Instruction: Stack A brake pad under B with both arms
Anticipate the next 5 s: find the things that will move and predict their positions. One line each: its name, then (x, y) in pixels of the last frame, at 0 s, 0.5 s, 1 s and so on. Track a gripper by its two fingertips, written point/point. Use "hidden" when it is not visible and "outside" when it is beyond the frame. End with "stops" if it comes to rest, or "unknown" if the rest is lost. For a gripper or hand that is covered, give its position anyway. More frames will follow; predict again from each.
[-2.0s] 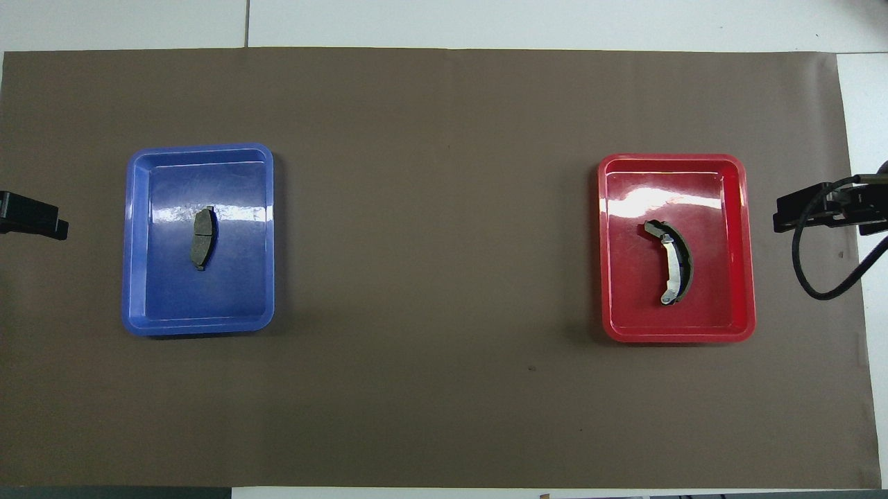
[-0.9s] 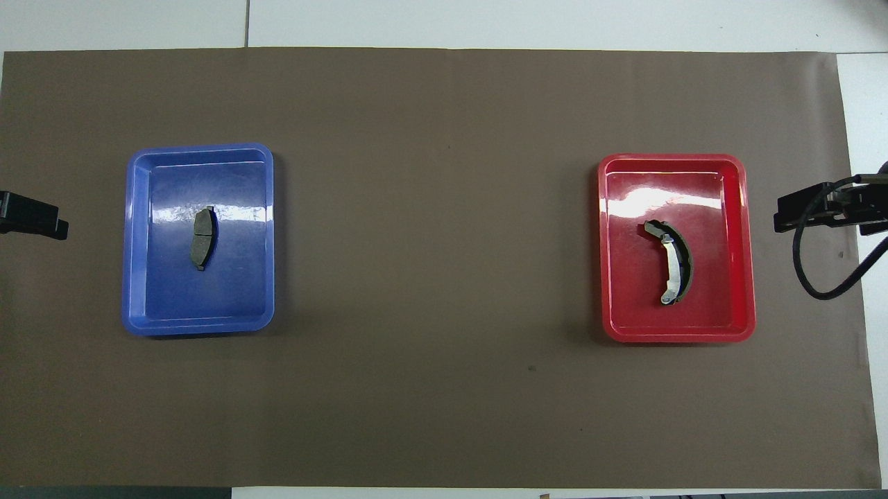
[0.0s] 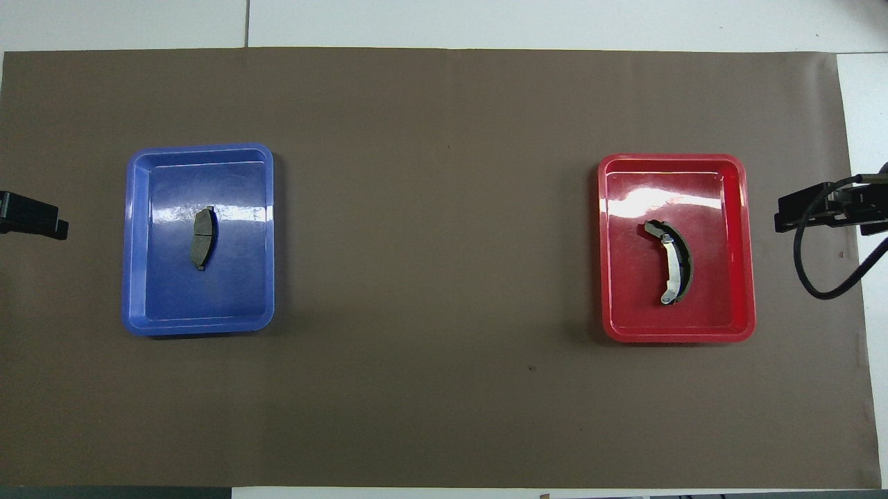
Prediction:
small dark brake pad: (204, 238) (204, 238) (204, 238) (204, 238) (204, 238) (204, 238) (212, 222) (304, 230) (392, 247) (409, 247) (409, 247)
curved black and silver brake shoe: (672, 262) (672, 262) (672, 262) (672, 262) (672, 262) (672, 262) (672, 262) (672, 262) (672, 262) (673, 260) (658, 249)
robot's left gripper: (53, 229)/outside (53, 229)/outside (102, 220)/(33, 220) (189, 239)/(135, 237) (218, 241)/(170, 238) (217, 235)/(185, 232) (208, 222)/(186, 220) (313, 221)/(290, 220) (405, 241)/(385, 240) (426, 238)/(388, 235) (323, 202)/(268, 209)
robot's right gripper: (864, 225)/(783, 222) (864, 225)/(782, 222) (862, 224)/(783, 227) (801, 234)/(734, 238) (731, 239)/(677, 250) (710, 245)/(662, 260) (701, 249)/(655, 263) (696, 250)/(657, 262) (692, 252)/(657, 262) (686, 254)/(665, 258) (683, 242)/(659, 246)

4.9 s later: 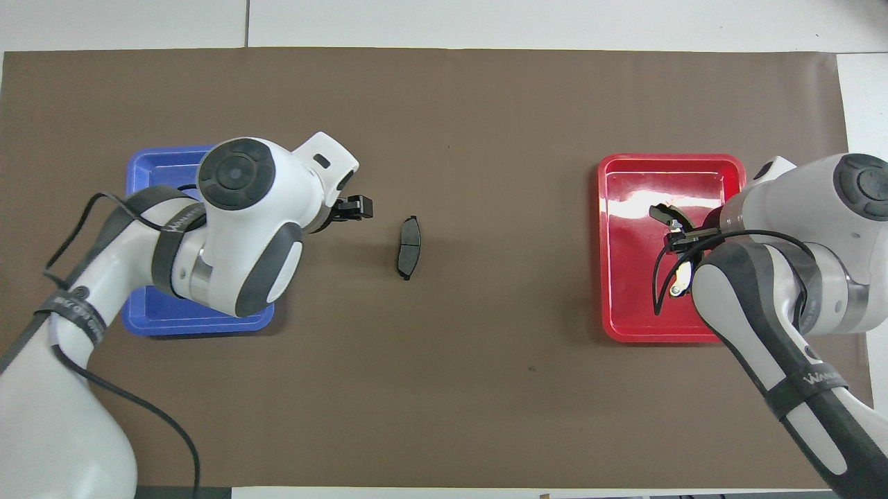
curved black and silver brake shoe: (679, 249) (581, 249) (487, 254) (433, 254) (422, 251) (421, 250) (417, 251) stops
robot's left gripper: (355, 209)/(303, 214) (223, 205)/(162, 207) (136, 219)/(67, 216) (100, 222)/(28, 220) (94, 226)/(22, 223) (81, 229)/(10, 225) stops
robot's right gripper: (695, 244)/(672, 247) (599, 247)/(574, 249) (505, 256)/(480, 255) (448, 253)/(425, 251) (442, 250)/(419, 248) (441, 250)/(419, 248) (439, 250)/(417, 248) (432, 253)/(411, 252) (433, 253)/(411, 251) (434, 254)/(412, 253) (440, 255)/(400, 252)

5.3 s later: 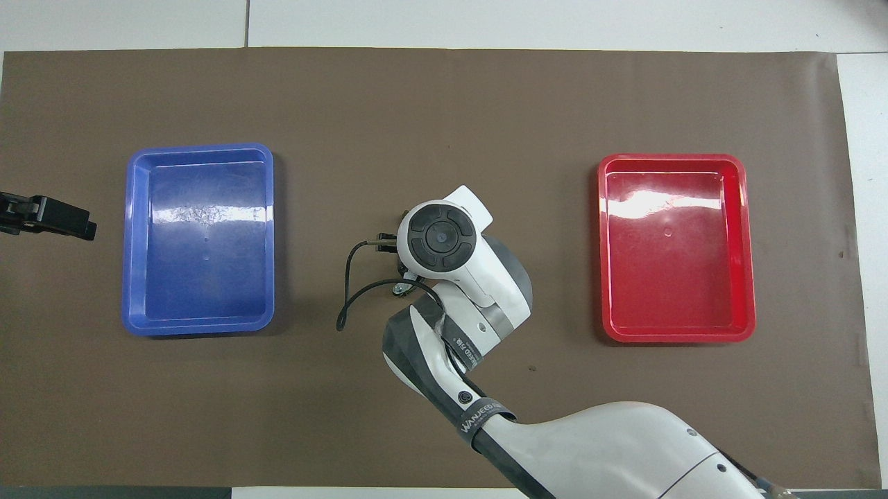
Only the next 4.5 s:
robot's right gripper: (448, 248)/(398, 244) (560, 194)/(503, 181) (703, 172)/(640, 158) (820, 196)/(746, 186) (873, 218)/(790, 210) (869, 227)/(787, 219) (885, 222)/(799, 214) stops

